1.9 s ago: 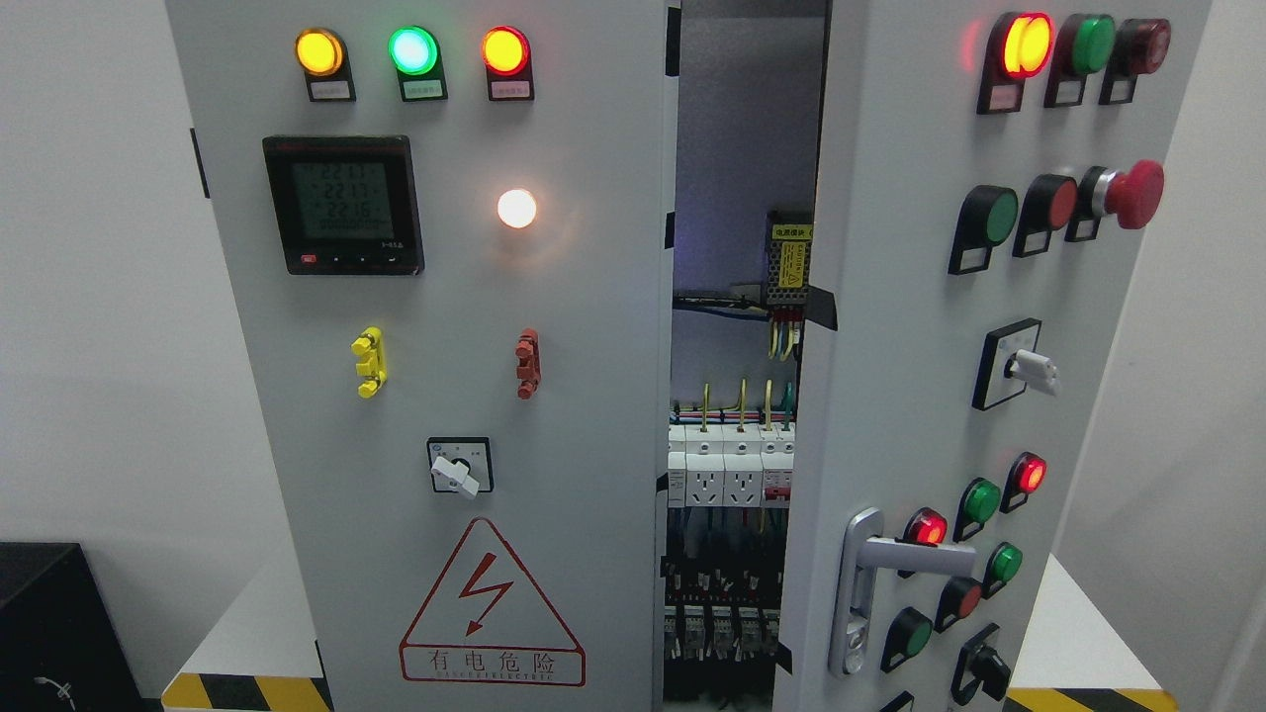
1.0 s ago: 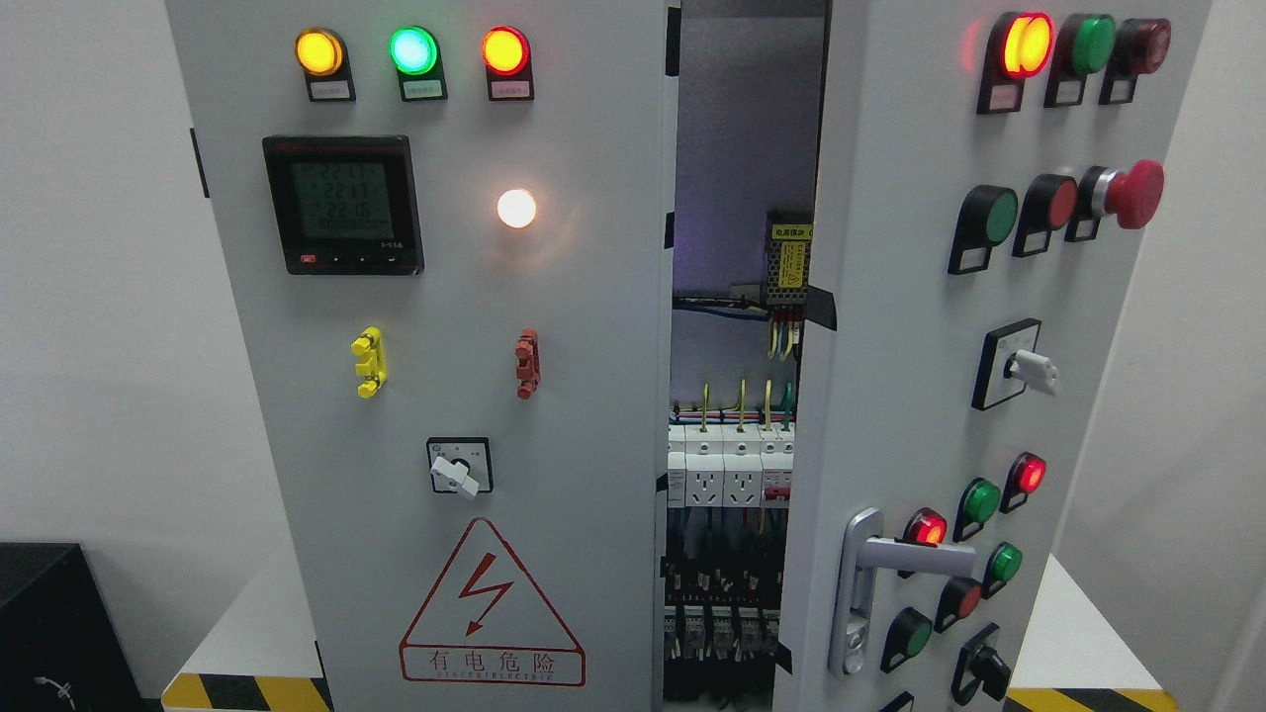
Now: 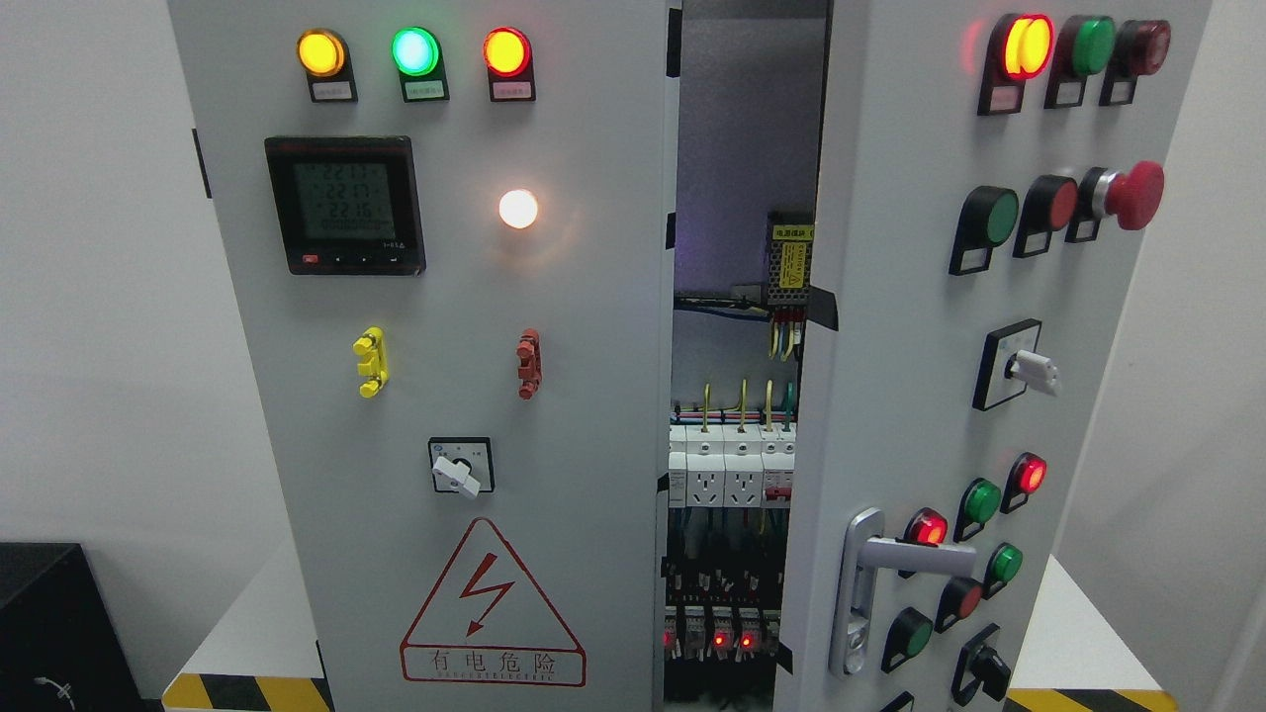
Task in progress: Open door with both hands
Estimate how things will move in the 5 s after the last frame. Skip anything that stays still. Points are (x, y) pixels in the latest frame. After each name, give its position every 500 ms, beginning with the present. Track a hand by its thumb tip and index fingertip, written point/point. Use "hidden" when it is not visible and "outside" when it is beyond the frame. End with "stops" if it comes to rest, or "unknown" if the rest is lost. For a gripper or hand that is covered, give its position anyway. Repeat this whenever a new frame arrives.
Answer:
grey cabinet door with handle and push buttons: (973, 344) (973, 344) (973, 344) (973, 344) (973, 344) (973, 344) (973, 344) (973, 344) (1064, 353) (1153, 358) (1176, 369)
left robot hand: outside outside (122, 571)/(165, 584) (205, 461)/(260, 472) (259, 394)/(357, 388) (314, 327)/(454, 303) (590, 322)/(697, 312) (774, 350)/(853, 342) (901, 381)/(992, 384) (1075, 418)/(1150, 429) (1256, 409)/(1264, 449)

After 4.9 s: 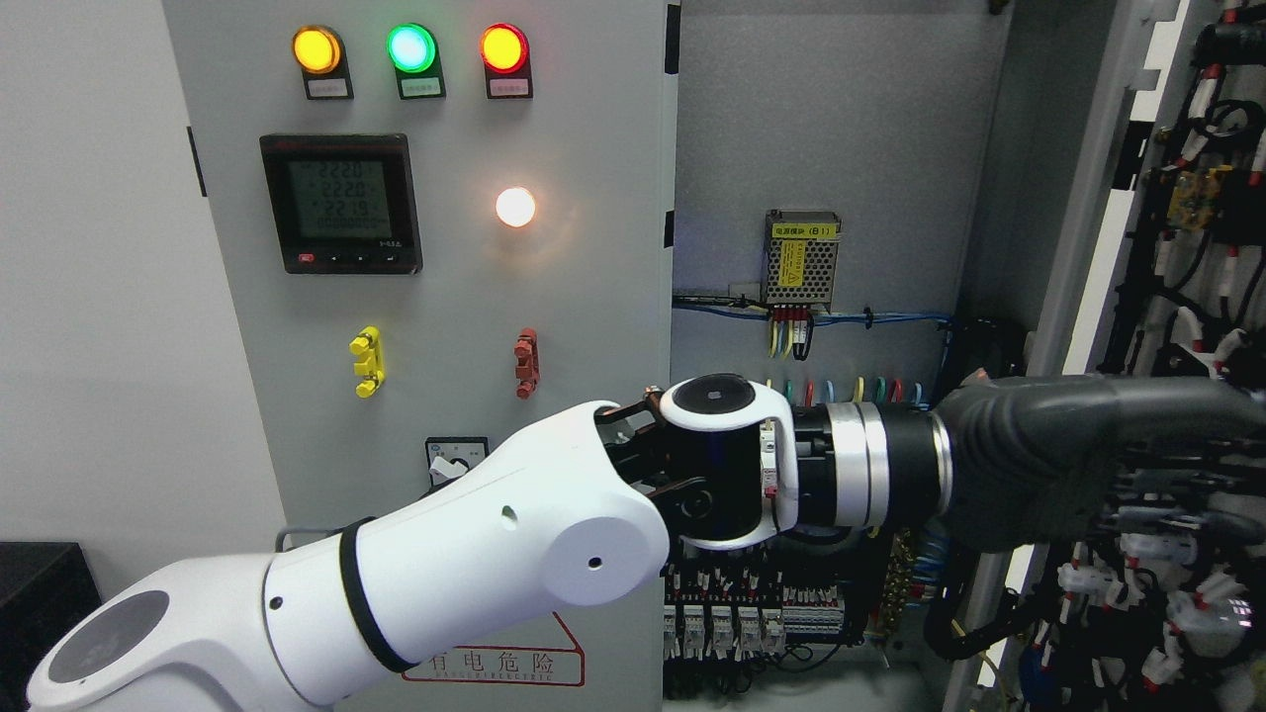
left robot hand: (1254, 411)/(1264, 447) (1264, 400)/(1264, 459) (1264, 411)/(1264, 473) (1185, 485)/(1201, 531) (1052, 601)/(1094, 619) outside outside outside outside outside outside

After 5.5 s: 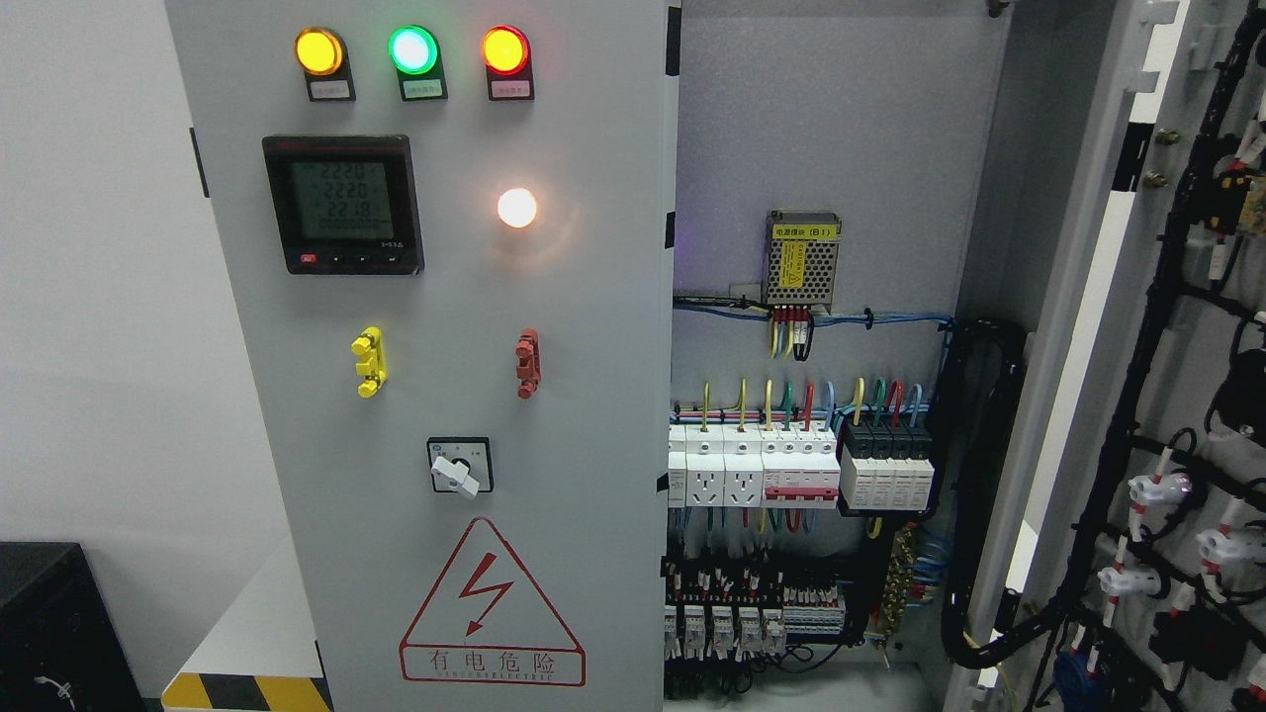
right robot hand: outside outside outside outside outside (924, 647)/(874, 560) (883, 525)/(821, 447) (849, 418)/(777, 352) (843, 380)/(781, 340) (836, 383)/(767, 350) (835, 382)/(760, 354)

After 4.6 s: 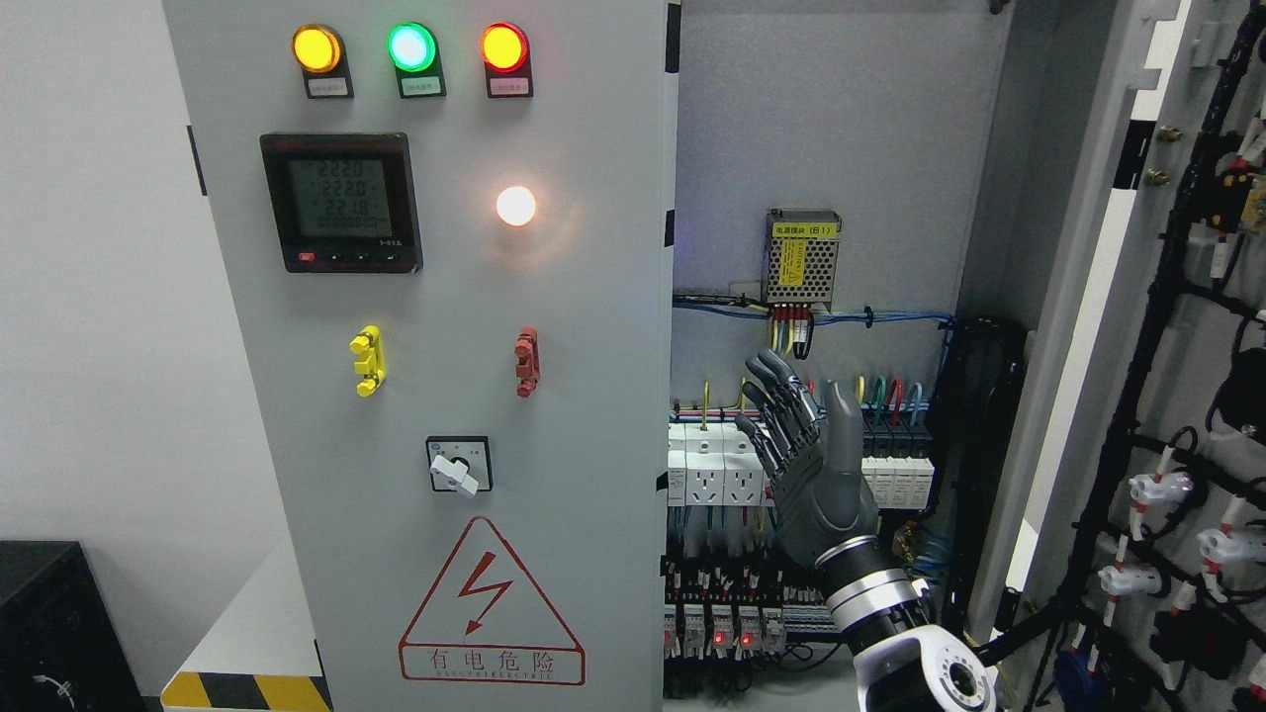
right robot hand: (835, 384)/(764, 352) (835, 382)/(760, 354) (813, 382)/(728, 362) (807, 377)/(715, 358) (800, 373)/(701, 355) (795, 369)/(689, 352) (797, 365)/(681, 349) (799, 361)/(672, 347) (798, 360)/(667, 348) (803, 362)/(668, 347) (810, 365)/(670, 346)

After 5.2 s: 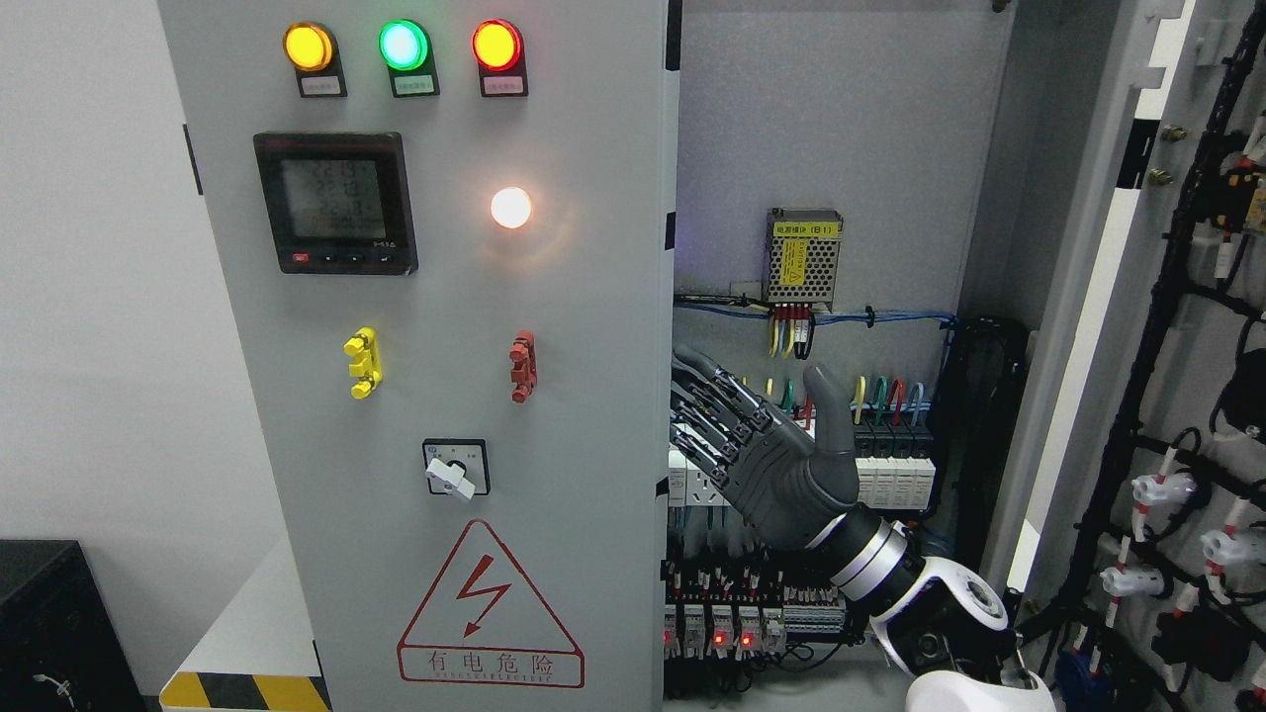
grey cabinet door with meter and warning sign: (447, 344) (431, 348) (415, 352) stops
right robot hand: (813, 366)/(671, 346) (805, 372)/(665, 356) (779, 390)/(641, 378) (740, 420)/(618, 419) (707, 446)/(599, 454) (703, 453)/(595, 464) (698, 472)/(593, 483) (693, 491)/(590, 501) (693, 500)/(592, 507) (706, 504)/(605, 504) (724, 515)/(621, 509)

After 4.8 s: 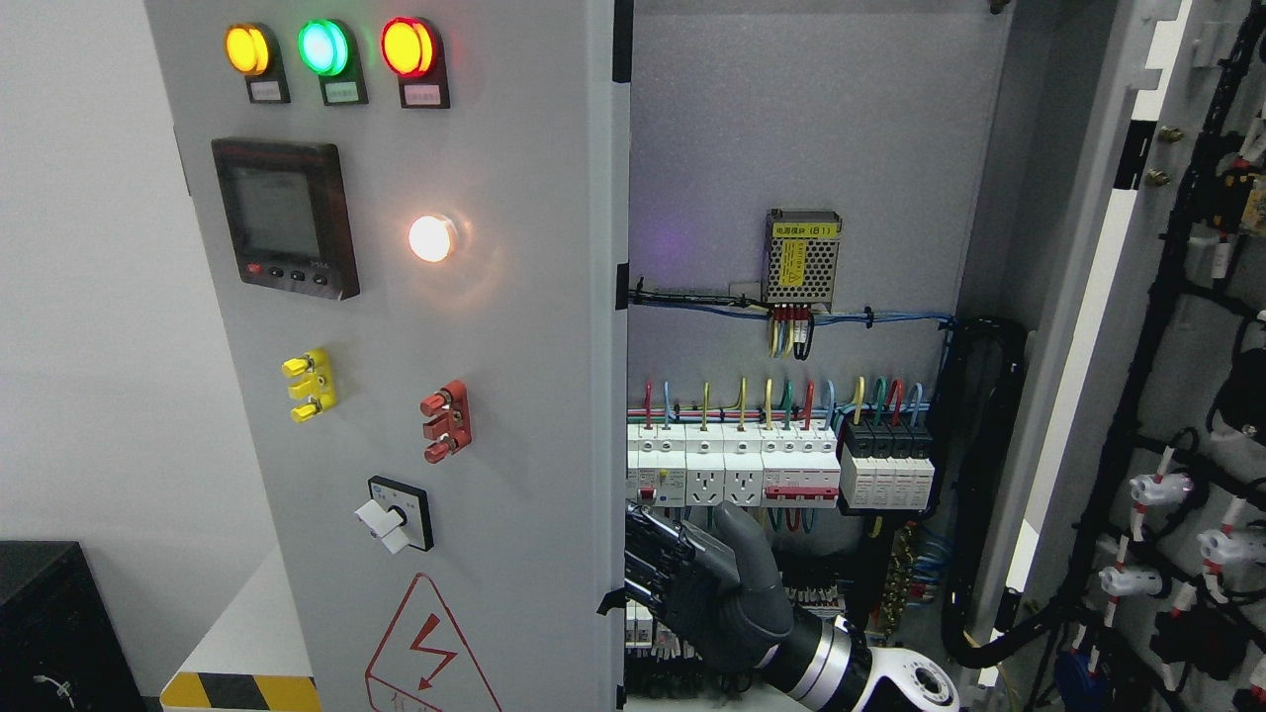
grey cabinet door with meter and warning sign: (411, 352) (411, 352) (411, 352) (411, 352) (411, 352) (402, 354) (380, 356) (358, 358) (318, 359) (278, 359) (238, 360)
right robot hand: (722, 506)/(619, 502) (726, 528)/(623, 520) (700, 522)/(603, 516) (698, 526)/(597, 524) (688, 544)/(589, 550) (671, 558)/(574, 566) (647, 572)/(546, 583) (623, 587)/(519, 601) (589, 625)/(497, 636) (554, 663)/(476, 672) (519, 702)/(455, 708)

